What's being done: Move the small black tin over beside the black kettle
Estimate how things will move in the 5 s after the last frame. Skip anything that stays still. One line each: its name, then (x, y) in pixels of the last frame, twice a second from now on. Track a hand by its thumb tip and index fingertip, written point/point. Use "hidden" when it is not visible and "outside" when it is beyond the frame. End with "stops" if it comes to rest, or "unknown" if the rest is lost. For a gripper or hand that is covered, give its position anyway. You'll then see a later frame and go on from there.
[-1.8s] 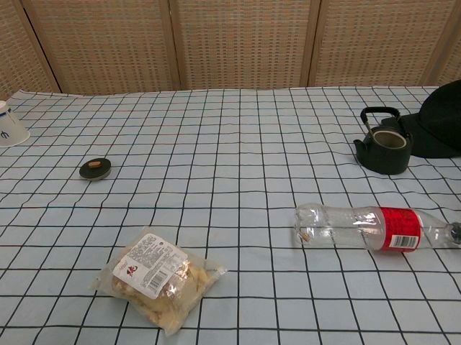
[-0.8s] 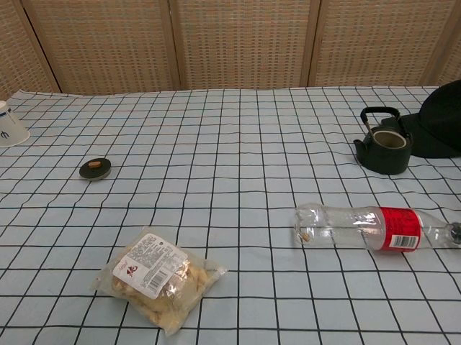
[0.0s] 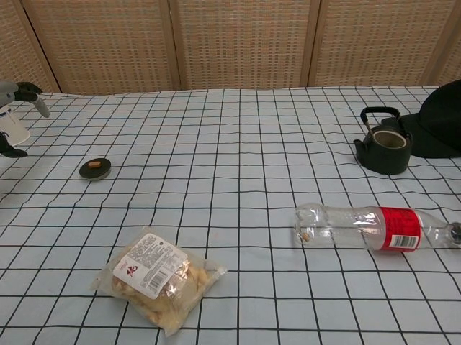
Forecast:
small round black lid with a brown knob: (95, 170) (95, 170) (95, 170) (97, 167) (115, 148) (178, 133) (226, 147) (244, 157) (249, 157) stops
left robot hand: (26, 155)/(48, 116) (61, 170)/(80, 135) (85, 182)/(101, 151) (90, 181)/(105, 155) (108, 163)/(123, 136) (171, 147)/(185, 120) (218, 160)/(231, 135) (238, 165)/(251, 127) (214, 149)/(229, 91) (64, 135)/(82, 57) outside

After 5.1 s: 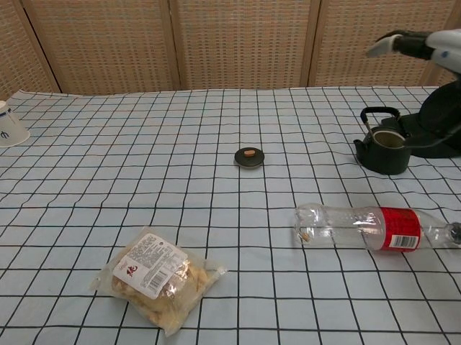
small round black lid with a brown knob: (249, 157) (249, 157) (249, 157) (249, 157) (249, 158) (250, 160) (252, 151) (290, 121) (360, 101) (383, 118) (391, 129)
right robot hand: (406, 144)/(368, 55) (287, 155)/(264, 106) (269, 168)/(251, 129) (260, 173)/(242, 137) (257, 175)/(242, 143) (256, 174)/(243, 149) (257, 165)/(245, 141) (295, 135)/(283, 108) (363, 116)/(352, 87) (386, 132)/(376, 105) (395, 142)/(384, 116)

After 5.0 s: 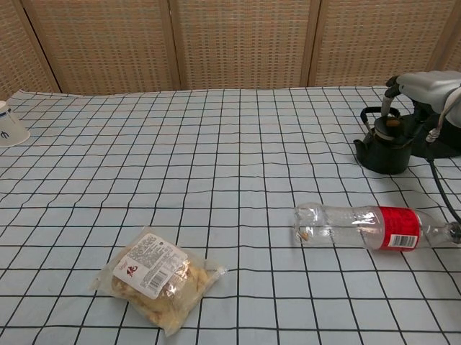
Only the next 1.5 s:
small round black lid with a brown knob: (391, 129) (390, 136) stops
right robot hand: (395, 142)/(384, 116) (398, 145)/(381, 109) (400, 142)/(382, 96) (448, 126)/(435, 51)

